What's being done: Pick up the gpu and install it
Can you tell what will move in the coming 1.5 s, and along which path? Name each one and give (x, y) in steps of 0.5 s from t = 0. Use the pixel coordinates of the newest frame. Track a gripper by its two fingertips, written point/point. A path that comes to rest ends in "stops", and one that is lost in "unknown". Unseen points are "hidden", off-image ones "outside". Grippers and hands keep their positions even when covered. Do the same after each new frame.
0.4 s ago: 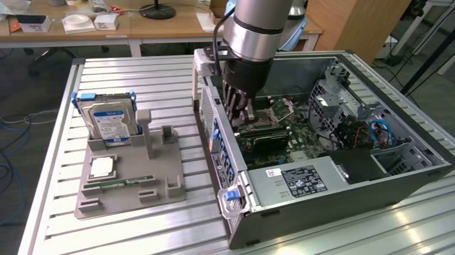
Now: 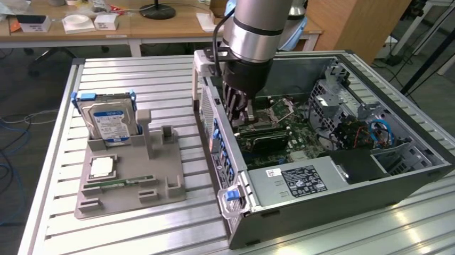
gripper: (230, 133)/(230, 133) (231, 132)/(231, 132) (232, 129)/(233, 129) (238, 128)/(238, 128)

